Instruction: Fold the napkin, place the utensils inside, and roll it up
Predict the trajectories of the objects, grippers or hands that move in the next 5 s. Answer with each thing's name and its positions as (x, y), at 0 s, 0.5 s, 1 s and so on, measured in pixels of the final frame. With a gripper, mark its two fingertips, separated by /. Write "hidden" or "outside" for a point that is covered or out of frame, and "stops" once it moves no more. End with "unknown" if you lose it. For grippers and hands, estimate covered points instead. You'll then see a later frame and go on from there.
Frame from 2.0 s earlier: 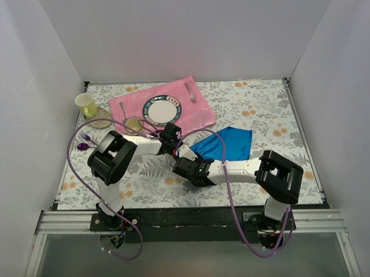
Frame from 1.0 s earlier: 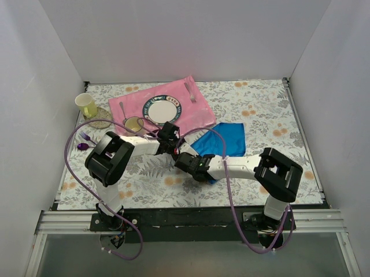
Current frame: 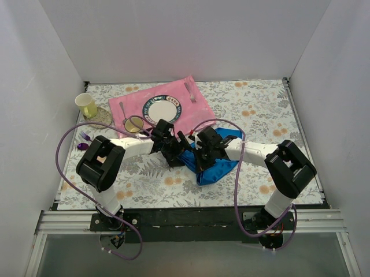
robot's left gripper: (184, 165)/(196, 153) (186, 167)/(195, 158) (192, 165)/(196, 161) (193, 164)/(194, 163) (193, 165)/(194, 164) (194, 165)/(195, 164) (190, 166)/(198, 160) (182, 158)/(192, 152) (183, 159)/(186, 158) (193, 161)/(194, 160) (197, 161)/(198, 160)
robot's right gripper: (196, 171)/(196, 171) (197, 169)/(197, 169) (195, 169)/(195, 169) (196, 170)/(200, 168) (187, 178)/(198, 166) (194, 173)/(199, 169) (197, 171)/(197, 171) (197, 172)/(197, 172) (201, 173)/(201, 173) stops

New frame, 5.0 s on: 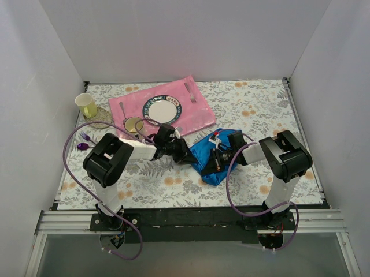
robot's right gripper: (201, 173)/(201, 173) (202, 171)/(203, 171) (205, 156)/(208, 155) (197, 175)/(198, 174) (206, 174)/(207, 173) (215, 174)/(215, 174) (213, 170)/(218, 168) (195, 169)/(204, 160) (198, 174)/(205, 164) (201, 170)/(206, 163) (202, 168)/(202, 168)

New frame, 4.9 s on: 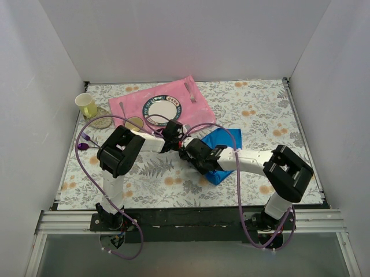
blue cloth napkin: (217, 154) (213, 152) (209, 154) (208, 156) (210, 158) (212, 160) stops
robot's left gripper: (201, 160)/(201, 160) (193, 155)/(198, 152) (181, 144)/(189, 140) (179, 169)/(189, 160) (186, 172)/(190, 167) stops
robot's right gripper: (202, 168)/(202, 168) (197, 167)/(198, 166) (193, 169)/(194, 169) (195, 174)/(195, 174) (195, 174)/(195, 174) (195, 173)/(197, 172) (192, 169)/(194, 167) (207, 182)/(209, 181) (193, 178)/(203, 169) (192, 180)/(200, 171) (193, 173)/(196, 171)

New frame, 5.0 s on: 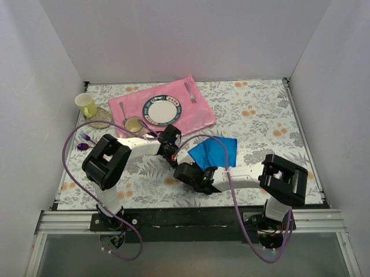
blue cloth napkin: (213, 162) (213, 162) (213, 160) (215, 161) (216, 163) (217, 164) (218, 164) stops
robot's left gripper: (188, 171)/(191, 168) (185, 168)/(191, 163) (178, 157)/(189, 149) (187, 167)/(199, 159) (196, 154)/(201, 152) (209, 156)/(210, 156) (206, 155)/(207, 154) (198, 146)/(205, 143) (198, 160)/(200, 159) (203, 163)/(204, 162) (202, 166)/(203, 166)
robot's right gripper: (193, 173)/(195, 171) (196, 170)/(196, 170) (199, 168)/(199, 168) (202, 173)/(202, 173) (204, 174)/(204, 174) (204, 174)/(204, 174) (207, 175)/(207, 175) stops

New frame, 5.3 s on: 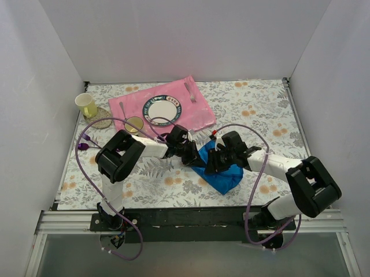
blue cloth napkin: (221, 165) (220, 164) (217, 164) (213, 163) (206, 162) (208, 163) (210, 164) (212, 164) (211, 163) (211, 162) (209, 161)
robot's left gripper: (203, 166)/(204, 166) (203, 167)/(204, 166) (203, 167)/(204, 166) (195, 163)/(196, 163) (180, 144)/(189, 140) (192, 154)/(196, 152) (194, 165)/(196, 164) (195, 165)/(197, 164) (195, 165)/(197, 164) (188, 159)/(197, 155) (184, 143)/(193, 139)
robot's right gripper: (205, 172)/(210, 170) (198, 176)/(208, 167) (201, 179)/(210, 171) (197, 173)/(197, 173) (192, 173)/(192, 173) (200, 177)/(200, 177) (201, 177)/(201, 177) (196, 167)/(204, 162) (200, 181)/(207, 172) (200, 176)/(202, 175) (198, 174)/(199, 173)

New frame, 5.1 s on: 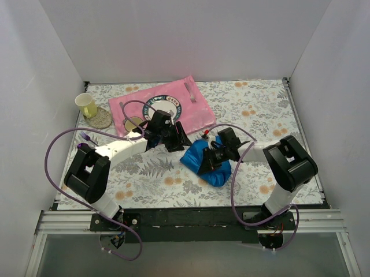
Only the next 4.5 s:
blue cloth napkin: (208, 161) (209, 161) (210, 161) (210, 160) (209, 160) (202, 159) (196, 160) (195, 163) stops
robot's left gripper: (184, 148)/(192, 145) (192, 159)/(197, 156) (191, 163)/(195, 161) (192, 163)/(195, 161) (191, 163)/(195, 161) (187, 161)/(194, 157) (167, 151)/(184, 144) (169, 164)/(183, 155) (176, 168)/(184, 163) (180, 164)/(183, 162)
robot's right gripper: (198, 173)/(199, 173) (198, 173)/(199, 173) (200, 169)/(202, 169) (192, 171)/(200, 163) (202, 179)/(209, 169) (201, 173)/(202, 171) (186, 170)/(187, 169) (185, 174)/(186, 174) (185, 174)/(186, 174) (181, 170)/(189, 167)

